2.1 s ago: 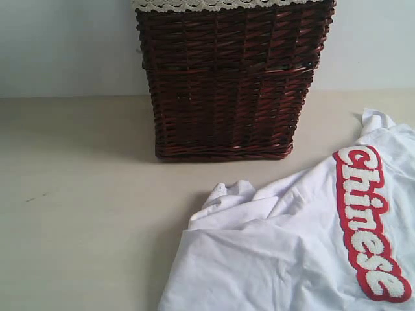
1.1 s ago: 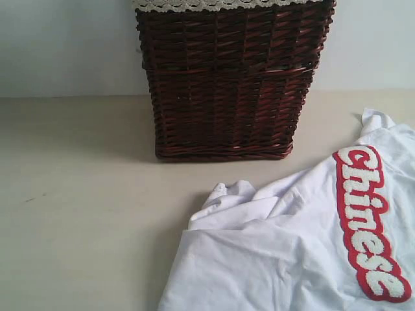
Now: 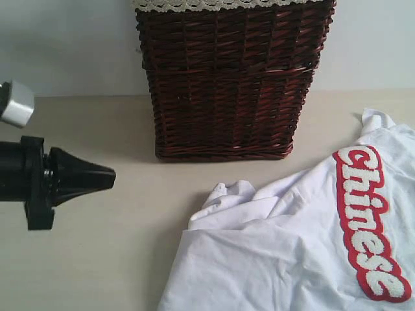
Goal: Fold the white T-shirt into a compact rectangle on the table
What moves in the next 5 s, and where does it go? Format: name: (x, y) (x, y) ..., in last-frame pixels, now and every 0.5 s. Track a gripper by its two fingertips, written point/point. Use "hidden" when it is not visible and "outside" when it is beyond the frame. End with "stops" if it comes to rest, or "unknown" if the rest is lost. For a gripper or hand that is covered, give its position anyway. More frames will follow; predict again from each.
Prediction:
white T-shirt with red lettering: (314, 245) (314, 245) (314, 245) (314, 245) (315, 245) (317, 245) (321, 252) (324, 260) stops
robot's left gripper: (116, 181)/(116, 182) (165, 235)/(172, 262) (182, 249)/(189, 272) (197, 252)/(198, 255) (194, 221)/(205, 238) (207, 248)/(208, 250) (243, 256)/(243, 260) (235, 217)/(243, 263) (189, 141)/(228, 173) (186, 198)/(186, 198) (188, 202)/(190, 205)

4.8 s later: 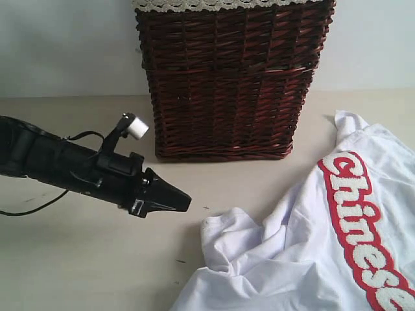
white T-shirt with red lettering: (323, 258) (323, 258) (323, 258) (323, 258) (323, 258) (314, 248) (295, 230) (285, 225) (283, 224) (264, 222) (259, 224)
robot's left gripper: (191, 205)/(191, 206) (188, 194)/(196, 212) (198, 234)/(200, 247) (206, 200)/(211, 222) (206, 227)/(208, 251) (205, 222)/(205, 223) (169, 150)/(170, 151) (122, 149)/(123, 150) (119, 150)/(120, 150) (79, 116)/(81, 116) (95, 139)/(103, 139)

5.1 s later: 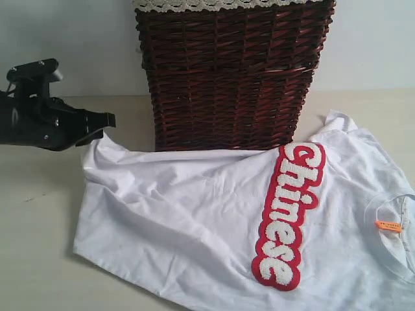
white T-shirt with red lettering: (259, 224) (259, 224) (259, 224) (259, 224) (259, 224) (259, 224) (255, 228) (247, 235) stops
robot's left gripper: (91, 134)/(106, 131) (82, 122)/(113, 129) (57, 246)/(54, 287) (65, 237)/(58, 277) (84, 249)/(73, 287) (90, 259)/(90, 261) (80, 240)/(80, 241) (35, 306)/(34, 307) (118, 232)/(118, 233) (158, 219)/(159, 229) (146, 174)/(159, 221)

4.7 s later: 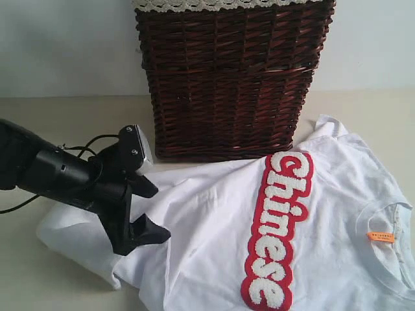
white T-shirt with red lettering: (248, 236) (248, 236) (248, 236) (248, 236) (248, 236) (248, 236) (240, 240) (231, 245) (227, 249) stops
robot's left gripper: (158, 195)/(168, 239) (122, 181)/(142, 223) (100, 242)/(117, 267) (106, 237)/(122, 267) (106, 248)/(119, 281) (98, 261)/(99, 264) outside outside outside (90, 200)/(90, 221) (120, 156)/(125, 189)

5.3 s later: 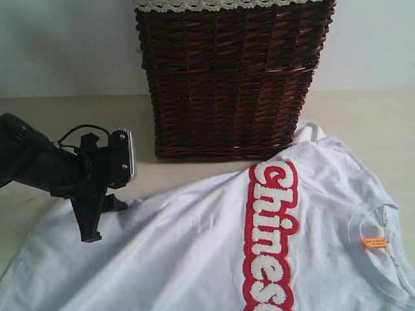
white T-shirt with red lettering: (227, 249) (224, 248) (204, 239) (189, 242) (189, 245) (189, 247) stops
robot's left gripper: (125, 185)/(126, 209) (124, 178)/(123, 213) (93, 154)/(94, 156) (68, 212)/(69, 213) (66, 248)/(67, 250) (70, 247)/(75, 253) (83, 244)/(102, 279) (70, 202)/(84, 231) (35, 146)/(60, 149) (34, 208)/(56, 208) (27, 205)/(50, 204)

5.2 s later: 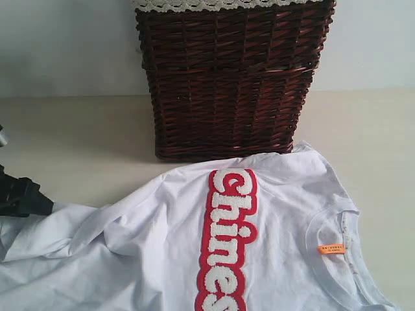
white T-shirt with red lettering: (192, 247) (192, 247) (192, 247) (191, 246) (188, 244) (185, 241) (185, 240) stops
robot's left gripper: (31, 210)/(54, 208) (44, 204)/(49, 203) (39, 203)/(46, 203) (37, 207)/(58, 207) (48, 205)/(48, 205) (48, 133)/(49, 133) (40, 115)/(41, 115) (43, 103)/(48, 104) (25, 103)/(66, 114) (17, 114)/(19, 114) (8, 134)/(9, 134)

